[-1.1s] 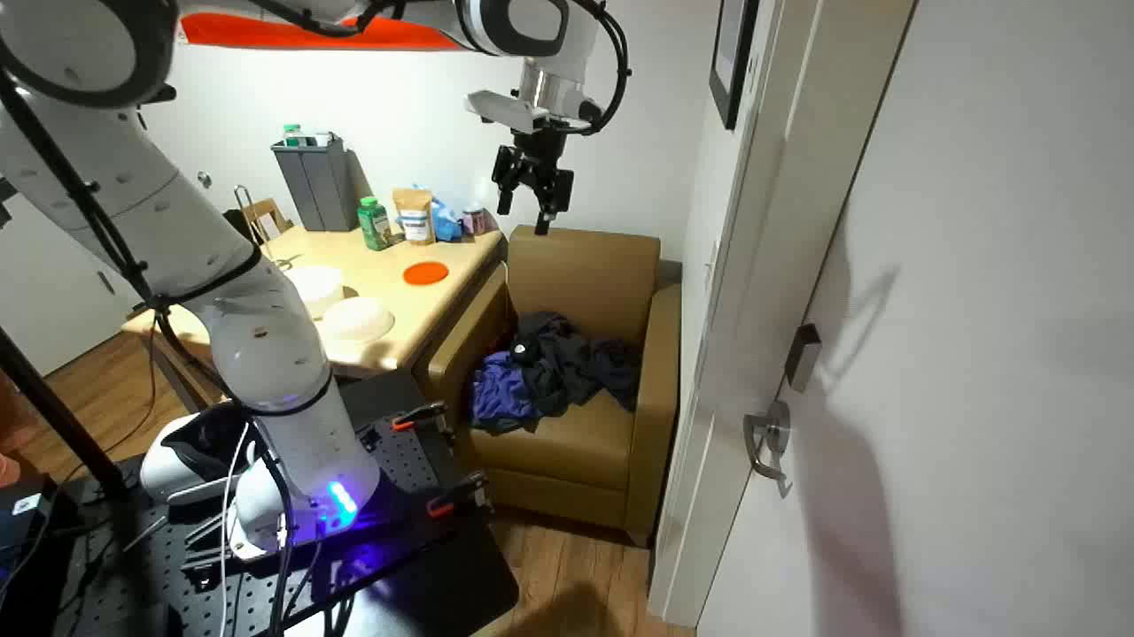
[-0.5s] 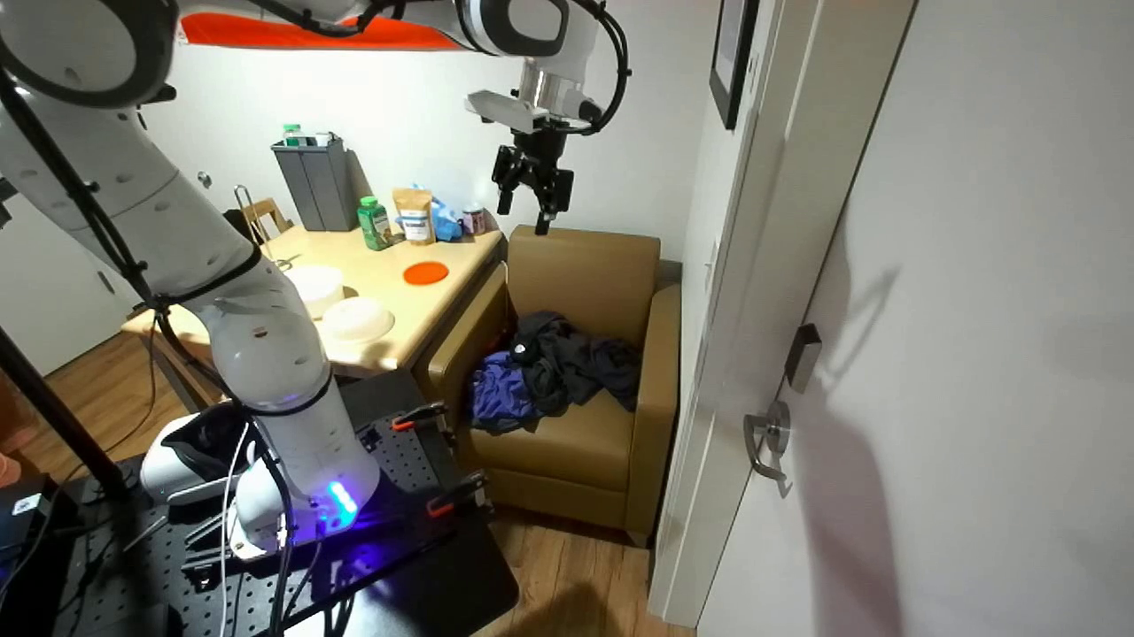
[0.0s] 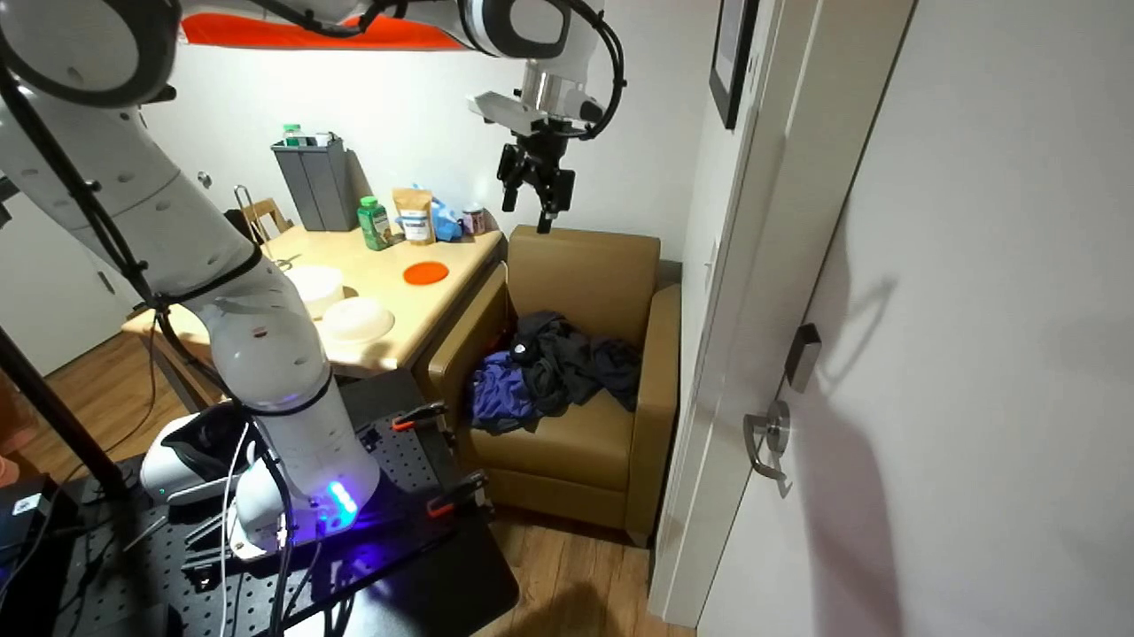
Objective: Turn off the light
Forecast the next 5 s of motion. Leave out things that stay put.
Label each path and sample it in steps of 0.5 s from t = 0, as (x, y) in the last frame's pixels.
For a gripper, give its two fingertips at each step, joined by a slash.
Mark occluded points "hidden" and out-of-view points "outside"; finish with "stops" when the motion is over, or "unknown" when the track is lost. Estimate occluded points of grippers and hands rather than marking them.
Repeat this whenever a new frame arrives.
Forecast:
gripper: (544, 233)/(510, 213) (561, 213)/(532, 195) (574, 200)/(547, 187) (583, 194)/(559, 178) (631, 199)/(618, 175) (659, 214)/(655, 201) (671, 219)/(671, 219) (682, 235)/(682, 235) (693, 239)/(693, 238) (692, 250)/(692, 250) (699, 249)/(699, 249)

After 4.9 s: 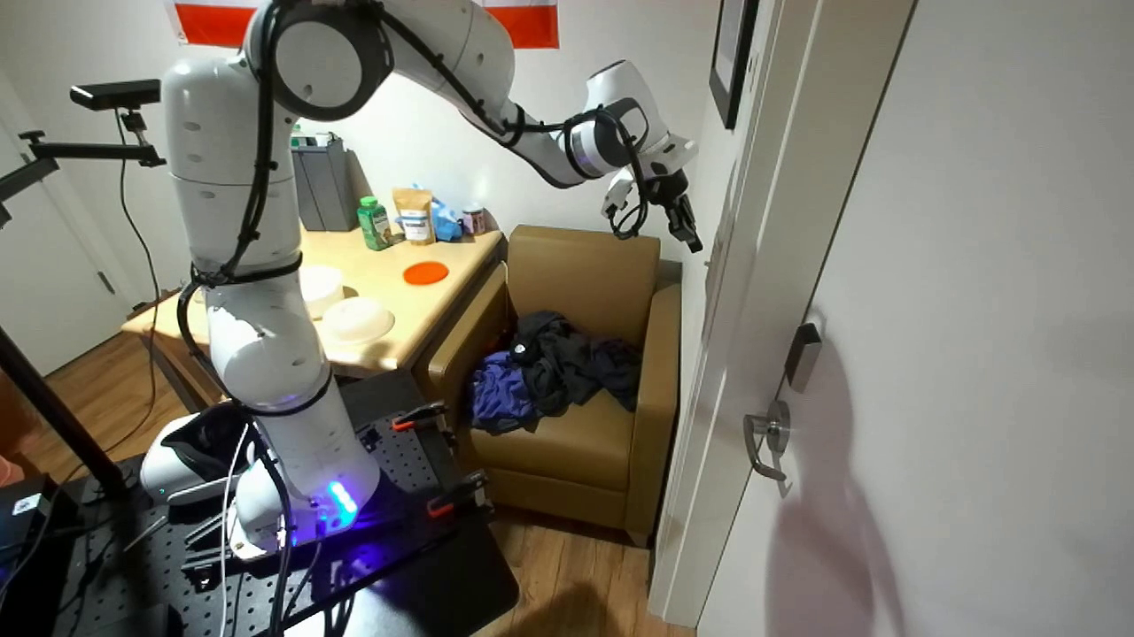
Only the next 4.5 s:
gripper: (698, 249)/(698, 249) (698, 249)/(698, 249) (703, 254)/(703, 254) (707, 259)/(707, 259) (705, 265)/(705, 265) (700, 267)/(700, 266) (642, 242)/(643, 242) (608, 222)/(608, 222) (596, 208)/(595, 204) (596, 212)/(595, 204)

